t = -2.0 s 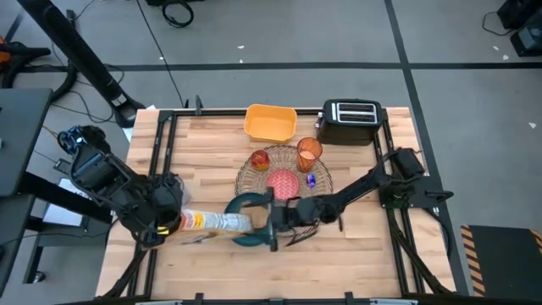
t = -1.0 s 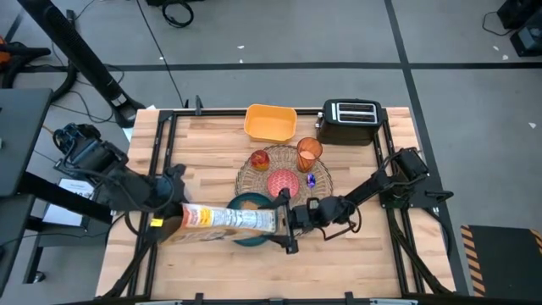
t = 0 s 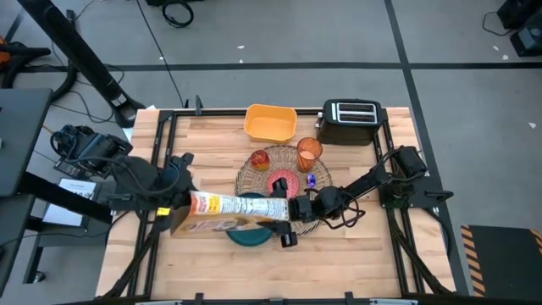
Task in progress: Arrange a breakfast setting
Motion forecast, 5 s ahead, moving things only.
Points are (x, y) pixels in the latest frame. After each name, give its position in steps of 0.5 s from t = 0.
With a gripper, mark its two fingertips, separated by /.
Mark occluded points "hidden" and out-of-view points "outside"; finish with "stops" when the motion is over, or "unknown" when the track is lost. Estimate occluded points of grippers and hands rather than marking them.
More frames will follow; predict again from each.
yellow cereal box: (233, 213) (242, 212) (290, 191) (321, 179) (329, 178) (332, 178) (328, 179) (324, 179) stops
robot's left gripper: (210, 201)/(210, 202) (202, 195)/(201, 199) (197, 174)/(195, 184) (224, 178)/(224, 188) (236, 185)/(237, 193) stops
robot's right gripper: (257, 221)/(255, 202) (265, 221)/(264, 206) (316, 207)/(315, 193) (346, 190)/(344, 178) (354, 187)/(352, 175) (352, 188)/(351, 175) (346, 187)/(346, 175) (341, 188)/(341, 175) stops

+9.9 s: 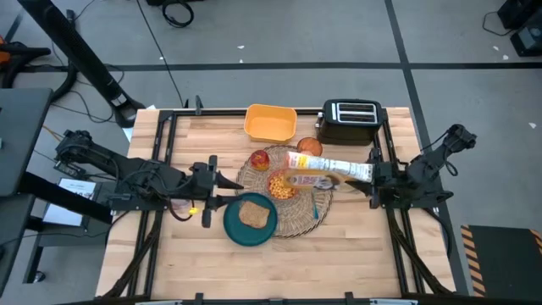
yellow cereal box: (328, 173) (329, 167) (331, 161) (333, 155) (320, 142) (307, 130) (270, 108) (213, 93) (191, 104) (182, 108) (180, 112)
robot's left gripper: (244, 188)/(243, 198) (249, 182)/(249, 192) (291, 173)/(291, 190) (321, 160)/(321, 181) (322, 156)/(323, 168) (315, 147)/(315, 153) (260, 111)/(263, 116) (202, 109)/(207, 111) (188, 120)/(193, 120) (182, 125)/(190, 125) (172, 142)/(186, 144)
robot's right gripper: (344, 181)/(345, 169) (362, 182)/(359, 169) (370, 180)/(367, 167) (360, 173)/(360, 159) (355, 173)/(354, 155) (346, 170)/(351, 143) (335, 169)/(342, 144) (330, 174)/(335, 150) (329, 173)/(334, 149) (326, 174)/(329, 151) (321, 165)/(326, 140)

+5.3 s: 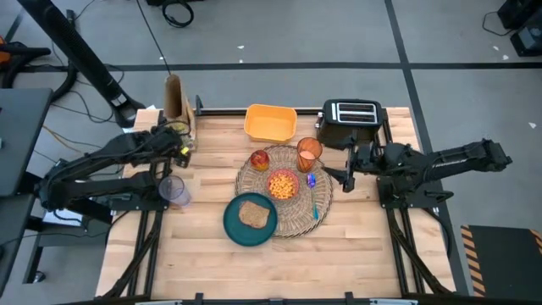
robot's left gripper: (167, 148)/(181, 152) (203, 158)/(206, 169) (212, 168)/(213, 172) (208, 170)/(208, 171) (209, 172)/(209, 173) (210, 177)/(210, 177) stops
robot's right gripper: (320, 166)/(323, 144) (325, 157)/(326, 151) (345, 153)/(345, 153) (344, 163)/(344, 163) (336, 172)/(336, 172) stops

